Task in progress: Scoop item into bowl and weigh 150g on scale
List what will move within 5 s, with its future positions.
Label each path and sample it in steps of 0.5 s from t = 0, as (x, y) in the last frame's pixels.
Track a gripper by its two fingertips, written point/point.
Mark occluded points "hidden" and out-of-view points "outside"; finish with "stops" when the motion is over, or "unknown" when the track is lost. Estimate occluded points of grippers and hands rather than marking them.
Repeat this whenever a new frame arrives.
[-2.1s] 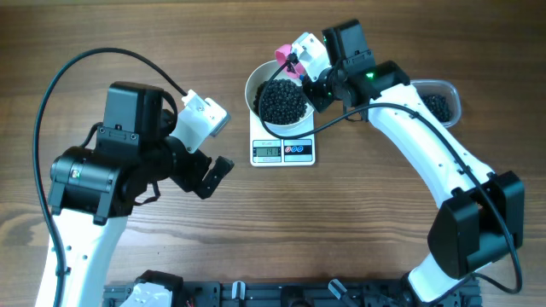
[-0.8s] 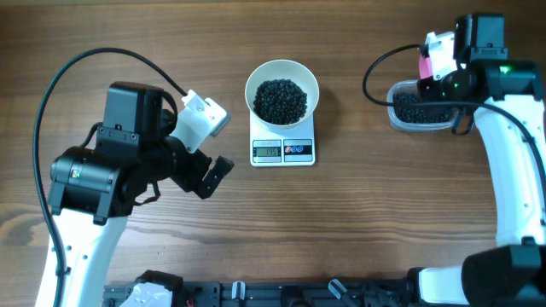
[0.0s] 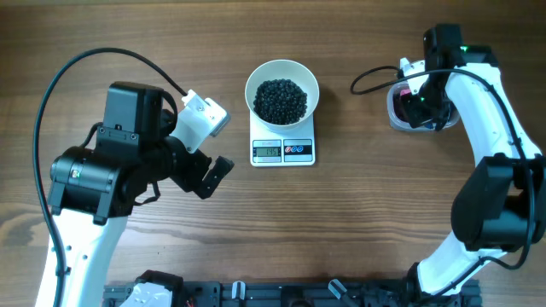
pink scoop with blue handle: (413, 98) (407, 109) (428, 108) (389, 90) (349, 71) (299, 79) (303, 66) (304, 70) (301, 71) (304, 69) (328, 59)
robot's right gripper: (417, 120)/(418, 120) (409, 123)/(410, 123) (431, 121)/(432, 121) (423, 114)/(423, 115) (356, 85)/(356, 86) (305, 93)/(306, 93) (309, 82)/(310, 82) (311, 86)/(312, 86) (307, 88)/(308, 87) (307, 87)/(307, 86) (314, 79)/(315, 79)

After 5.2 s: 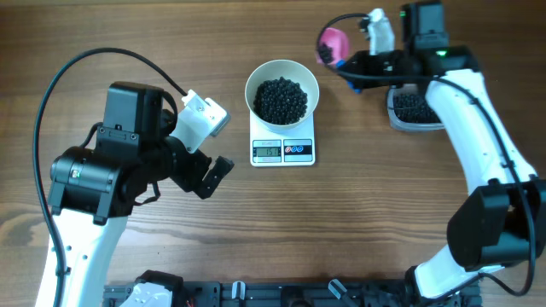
pink scoop with blue handle: (338, 55) hidden hidden hidden hidden (321, 60) (301, 78) (288, 93) (287, 94) (290, 90) (291, 88)
robot's right gripper: (342, 71)/(342, 71) (431, 105)/(432, 105) (459, 109)/(460, 109) (457, 100)/(459, 99) (398, 64)/(399, 63) (331, 77)/(331, 76) (315, 89)/(315, 88) (299, 102)/(299, 102) (296, 107)/(297, 107) (304, 97)/(304, 96) (305, 95)/(305, 94)

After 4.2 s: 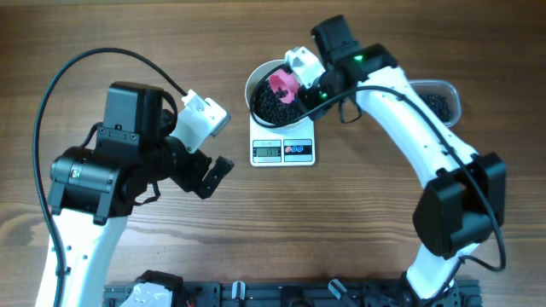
pink scoop with blue handle: (290, 91) (290, 89) (291, 87) (295, 82) (297, 79) (295, 79) (292, 79) (289, 78) (288, 78) (287, 78) (311, 59)
robot's right gripper: (301, 103)/(302, 102) (303, 96)/(304, 96) (300, 98)/(301, 98) (307, 94)/(308, 93) (305, 92)/(305, 91) (302, 92)/(303, 92) (302, 93)/(303, 92) (299, 91)/(300, 90) (302, 92)/(302, 91) (297, 92)/(297, 92) (319, 75)/(320, 75)

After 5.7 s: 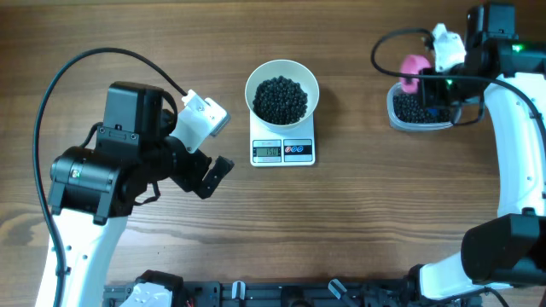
pink scoop with blue handle: (421, 81) hidden (467, 70) (435, 119) (386, 155) (383, 166) (383, 170) (384, 173) stops
robot's right gripper: (423, 98)/(424, 98) (472, 103)/(473, 103) (469, 94)/(471, 94) (434, 140)/(435, 140) (384, 172)/(384, 172) (380, 180)/(381, 181) (383, 176)/(390, 187) (417, 127)/(441, 140) (445, 75)/(471, 70) (429, 119)/(469, 99) (423, 145)/(474, 132)

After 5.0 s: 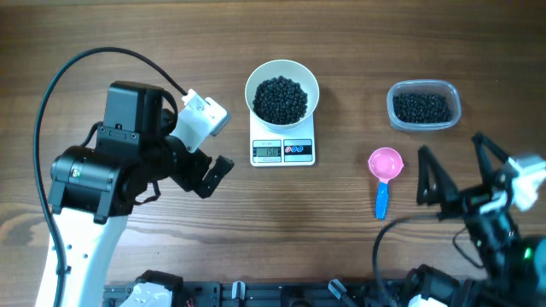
robot's left gripper: (195, 131)/(231, 166) (195, 131)/(231, 166) (195, 131)/(231, 166) (195, 131)/(231, 166) (195, 131)/(231, 166) (193, 138)/(230, 172) (174, 137)/(222, 163) (142, 153)/(192, 160) (150, 167)/(195, 172) (154, 163)/(194, 164) (152, 163)/(193, 162)
robot's right gripper: (422, 150)/(475, 137) (409, 163)/(462, 149) (387, 156)/(435, 146) (384, 160)/(430, 153) stops

